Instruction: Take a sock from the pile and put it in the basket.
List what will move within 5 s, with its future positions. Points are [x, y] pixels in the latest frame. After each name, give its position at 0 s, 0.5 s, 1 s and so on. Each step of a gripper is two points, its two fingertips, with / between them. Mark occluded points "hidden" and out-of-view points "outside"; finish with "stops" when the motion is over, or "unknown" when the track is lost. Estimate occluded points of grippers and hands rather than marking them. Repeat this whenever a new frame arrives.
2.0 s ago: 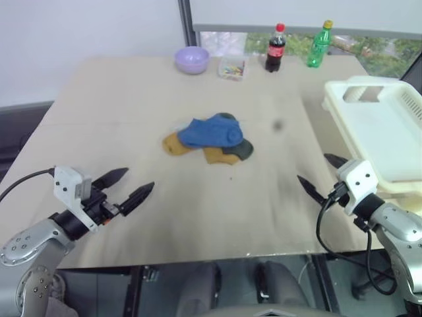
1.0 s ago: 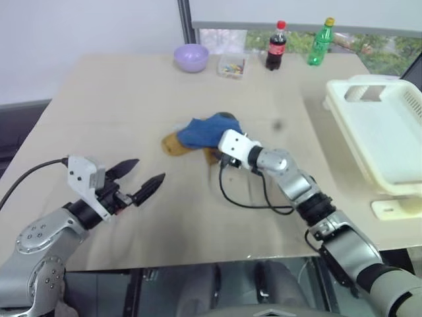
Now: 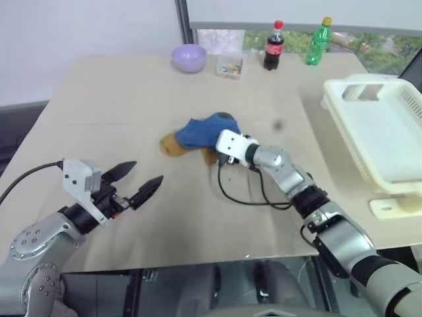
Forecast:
blue sock: [210, 134] [210, 138] [211, 143] [223, 170] [229, 179] [229, 179] [217, 182] [209, 189] [203, 189] [204, 185] [225, 194]
left gripper: [137, 162]/[164, 176] [138, 161]/[164, 175] [139, 161]/[166, 176] [144, 164]/[169, 180] [169, 176]/[190, 192] [189, 171]/[204, 183] [193, 180]/[197, 184] [220, 170]/[228, 182] [205, 167]/[211, 178] [183, 175]/[185, 182] [200, 197]/[202, 199]
right gripper: [227, 135]/[218, 144] [229, 140]/[223, 146] [231, 144]/[228, 148] [242, 172]/[241, 176] [248, 176]/[245, 202] [278, 170]/[269, 194] [280, 164]/[269, 185] [281, 159]/[268, 178] [262, 167]/[252, 180] [229, 181]/[228, 187] [251, 186]/[250, 189]

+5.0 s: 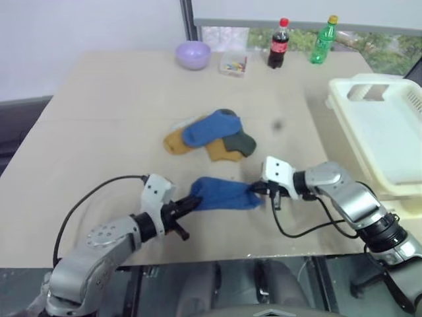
blue sock: [225, 194] [229, 199] [229, 199] [235, 199] [235, 200] [232, 201] stops
blue sock: [210, 129] [210, 129] [210, 129] [210, 129] [210, 129] [210, 129] [205, 130] [173, 167] [175, 169] [178, 170] [186, 170]
left gripper: [200, 197]/[202, 199] [187, 187]/[200, 201] [196, 192]/[201, 198] [194, 189]/[208, 199] [169, 164]/[189, 172] [161, 164]/[182, 172] [159, 161]/[181, 170] [141, 176]/[162, 182] [144, 183]/[166, 187] [151, 182]/[165, 188] [157, 180]/[162, 183]
right gripper: [251, 186]/[250, 189] [261, 180]/[258, 194] [256, 193]/[255, 200] [265, 186]/[263, 201] [230, 139]/[228, 149] [208, 135]/[200, 147] [204, 135]/[201, 139] [171, 174]/[169, 178] [194, 158]/[192, 174] [195, 157]/[192, 163] [206, 157]/[205, 160]

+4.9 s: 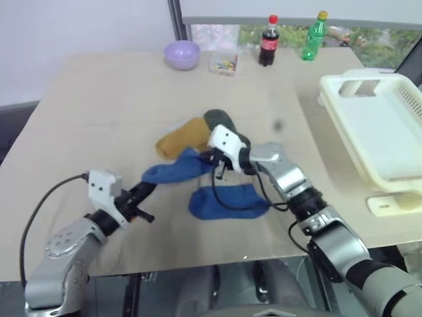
blue sock: [181, 168] [208, 177] [218, 183] [227, 189] [234, 195] [234, 198] [235, 199] [232, 195] stops
left gripper: [152, 180]/[157, 182] [177, 181]/[180, 185] [185, 183]/[187, 188] [192, 186]/[194, 191] [199, 184]/[204, 194] [191, 184]/[199, 202] [194, 189]/[205, 205] [197, 191]/[203, 198] [194, 187]/[197, 190] [194, 183]/[201, 190] [186, 179]/[197, 192]
right gripper: [200, 155]/[198, 158] [233, 167]/[230, 171] [243, 176]/[241, 180] [254, 185]/[252, 188] [259, 189]/[255, 197] [262, 185]/[252, 201] [265, 182]/[253, 200] [258, 185]/[251, 195] [253, 186]/[248, 192] [258, 187]/[252, 194] [256, 184]/[253, 189]

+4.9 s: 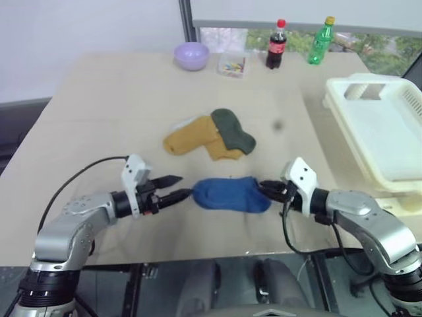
blue sock: [231, 195] [232, 195] [234, 195] [233, 195] [240, 195] [246, 194] [253, 194] [260, 192] [264, 191] [264, 191] [270, 198]
blue sock: [231, 194] [232, 194] [234, 194] [233, 194] [239, 193] [246, 193] [252, 192] [259, 190] [263, 189] [264, 190] [270, 197]
left gripper: [183, 178]/[194, 191] [197, 183]/[208, 197] [205, 183]/[217, 198] [200, 192]/[211, 206] [216, 190]/[226, 206] [233, 189]/[241, 206] [247, 188]/[256, 206] [259, 187]/[269, 203] [262, 184]/[271, 202] [243, 179]/[249, 201] [221, 178]/[229, 199]
right gripper: [260, 183]/[257, 188] [241, 190]/[239, 194] [236, 192]/[233, 197] [239, 192]/[236, 196] [244, 192]/[242, 197] [250, 192]/[247, 197] [260, 194]/[257, 199] [272, 196]/[269, 200] [273, 181]/[266, 191] [268, 174]/[255, 189] [267, 184]/[260, 199]

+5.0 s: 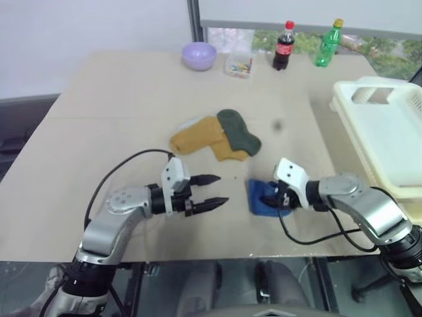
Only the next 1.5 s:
blue sock: [270, 198] [274, 182] [377, 120] [391, 120]
blue sock: [270, 197] [274, 181] [377, 119] [391, 119]
left gripper: [221, 178]/[229, 199] [236, 171]/[243, 193] [255, 141]/[266, 163] [257, 135]/[268, 156]
right gripper: [267, 184]/[260, 199] [269, 177]/[266, 180] [378, 113]/[375, 116] [398, 111]/[389, 121]

